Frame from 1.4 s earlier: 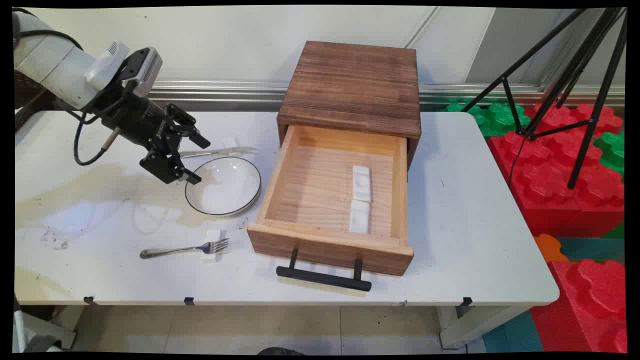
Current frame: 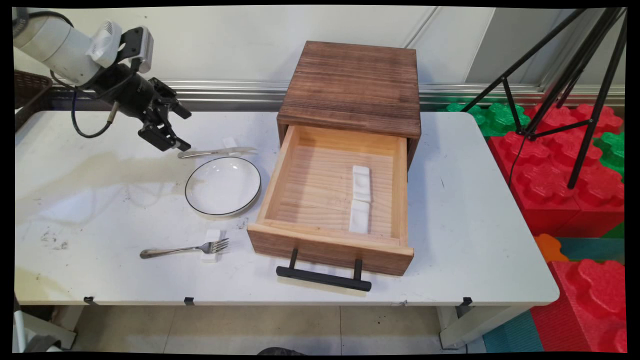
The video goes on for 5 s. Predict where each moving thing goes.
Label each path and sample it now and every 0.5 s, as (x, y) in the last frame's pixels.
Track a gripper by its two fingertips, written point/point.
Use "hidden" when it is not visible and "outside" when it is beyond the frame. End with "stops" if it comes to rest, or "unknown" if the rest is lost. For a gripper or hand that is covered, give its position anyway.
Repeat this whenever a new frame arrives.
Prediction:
silver table knife: (218, 152) (218, 152) (218, 152) (218, 152) (218, 152) (218, 152) (218, 152) (217, 150) (211, 143) (204, 135) (204, 126)
black robot gripper: (188, 148)/(189, 115) (186, 148)/(185, 117) (186, 149)/(183, 119) (191, 154)/(190, 126) (199, 158)/(199, 130) (205, 159)/(207, 133) (211, 156)/(212, 145) (212, 155)/(213, 150) (205, 147)/(206, 142) (199, 140)/(200, 134) (197, 131)/(199, 126)

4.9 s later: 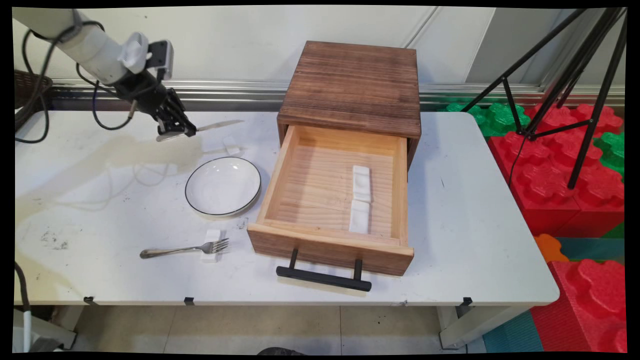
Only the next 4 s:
silver table knife: (200, 129) (215, 117) (238, 113) (273, 122) (308, 130) (331, 145) (344, 164) (343, 176) (345, 181)
black robot gripper: (194, 134)/(195, 129) (207, 124)/(209, 118) (229, 121)/(231, 115) (263, 130)/(265, 124) (298, 138)/(299, 133) (321, 153)/(322, 148) (335, 170)/(336, 166) (336, 182)/(336, 177) (337, 189)/(337, 171)

